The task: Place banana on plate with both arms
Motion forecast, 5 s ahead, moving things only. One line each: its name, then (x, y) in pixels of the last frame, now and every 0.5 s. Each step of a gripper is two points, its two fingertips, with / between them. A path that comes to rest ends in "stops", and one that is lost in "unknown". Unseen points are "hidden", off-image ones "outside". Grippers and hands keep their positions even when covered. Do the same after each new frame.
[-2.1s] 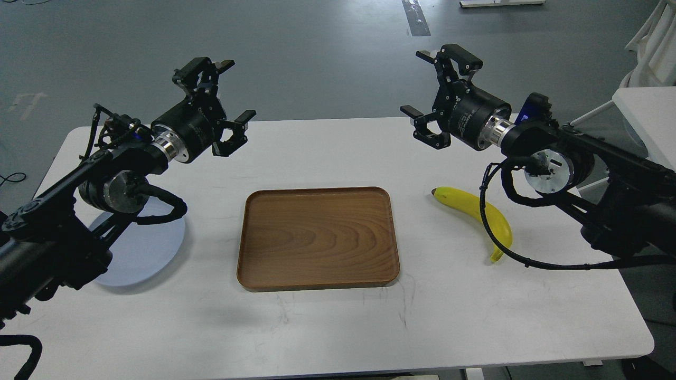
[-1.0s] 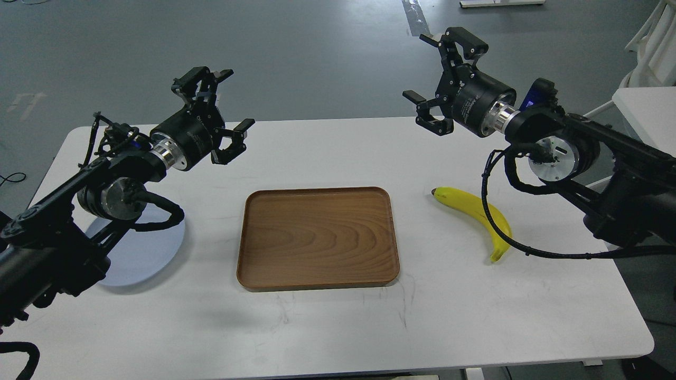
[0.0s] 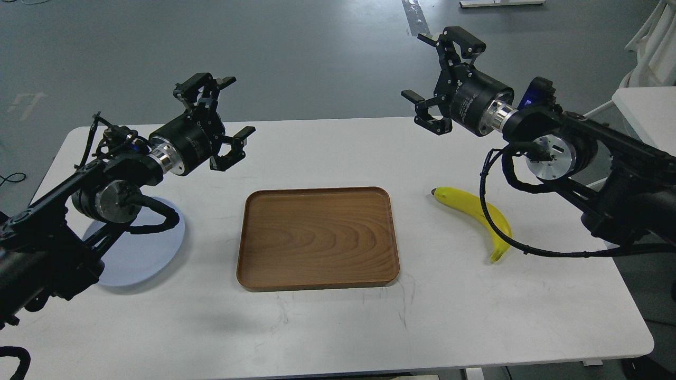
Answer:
light blue plate: (133, 241) (133, 241) (133, 241) (133, 241) (133, 241) (133, 241) (134, 240) (145, 238) (208, 232) (274, 226) (331, 222)
robot's left gripper: (224, 74)/(245, 119) (222, 75)/(243, 120) (226, 79)/(231, 122) (190, 135)/(156, 147) (120, 177)/(78, 178) (105, 222)/(63, 226) (95, 234)/(94, 234) (101, 238)/(101, 238) (172, 173)/(172, 173) (264, 187)/(264, 187) (295, 193)/(295, 193)
robot's right gripper: (424, 35)/(407, 88) (423, 35)/(406, 88) (426, 1)/(407, 58) outside/(412, 50) outside outside outside/(401, 0) outside/(403, 6) outside/(403, 7) outside/(407, 5) outside/(414, 12)

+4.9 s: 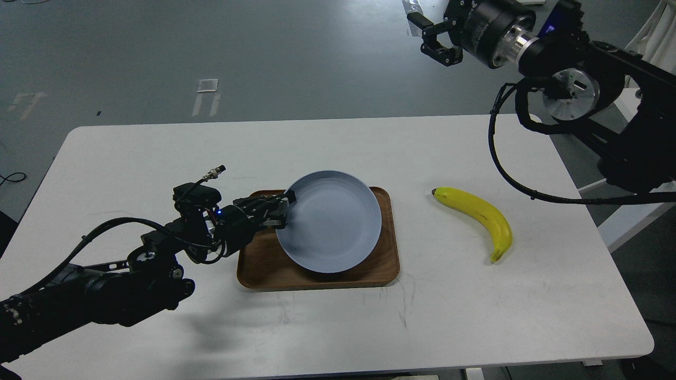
light blue plate: (328, 222) (335, 228) (340, 234) stops
yellow banana: (480, 217) (480, 217) (480, 217) (480, 217) (480, 217) (480, 217) (480, 217) (480, 217) (471, 196) (449, 166) (397, 193)
robot's left gripper: (292, 193)/(292, 193) (315, 199)/(287, 193) (291, 134)/(266, 144) (230, 56)/(243, 103) (219, 48)/(242, 96) (219, 55)/(243, 102) (217, 63)/(241, 108) (205, 53)/(231, 99) (196, 51)/(223, 97) (196, 50)/(223, 96) (188, 47)/(215, 94)
robot's right gripper: outside/(414, 10) outside/(426, 11) outside/(430, 11) outside/(427, 53) (442, 27)/(423, 80) (455, 97)/(475, 119) (500, 188)/(533, 181) (486, 204)/(515, 197) (484, 216)/(491, 214) (459, 162)/(461, 161) (362, 192)/(363, 191)

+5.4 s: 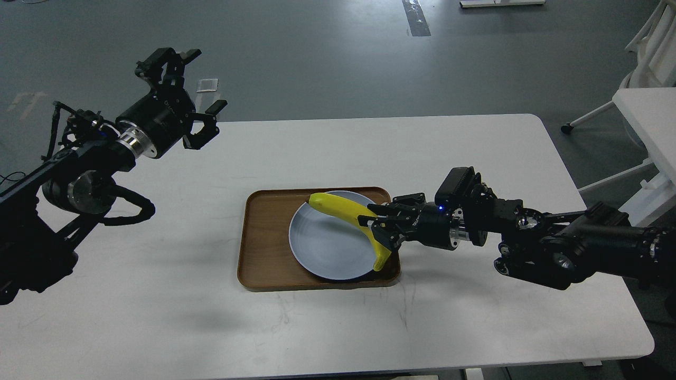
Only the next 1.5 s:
robot's left gripper: (188, 46)/(216, 93) (184, 45)/(212, 92) (203, 53)/(231, 99) (202, 72)/(230, 115)
robot's right gripper: (359, 225)/(374, 208) (345, 193)/(371, 175) (423, 37)/(418, 83) (425, 55)/(413, 104)

